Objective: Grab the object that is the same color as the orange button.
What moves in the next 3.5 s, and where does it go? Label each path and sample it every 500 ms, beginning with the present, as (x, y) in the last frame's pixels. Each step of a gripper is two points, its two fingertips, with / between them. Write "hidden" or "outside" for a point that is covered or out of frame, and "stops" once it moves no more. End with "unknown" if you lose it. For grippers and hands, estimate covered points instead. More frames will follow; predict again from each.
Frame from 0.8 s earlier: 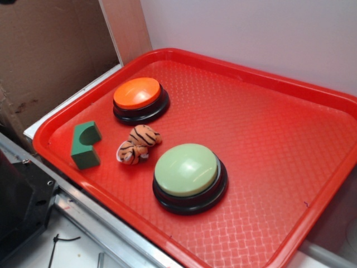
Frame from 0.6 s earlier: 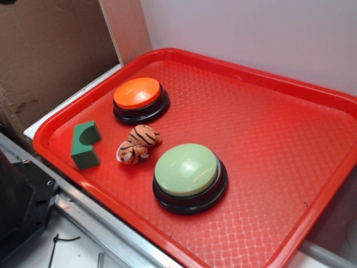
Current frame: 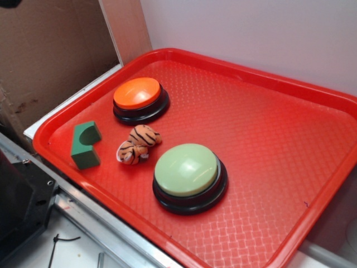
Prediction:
orange striped plush tiger: (138, 145) (138, 145) (138, 145) (138, 145) (138, 143) (138, 141) (140, 116) (143, 69)
robot's right gripper: outside/(18, 1) (12, 28)/(59, 21) (71, 81)/(122, 60) (120, 130)/(165, 110) (134, 161)/(178, 146) (139, 162)/(169, 151) (140, 118)/(163, 116) (143, 56)/(162, 60)

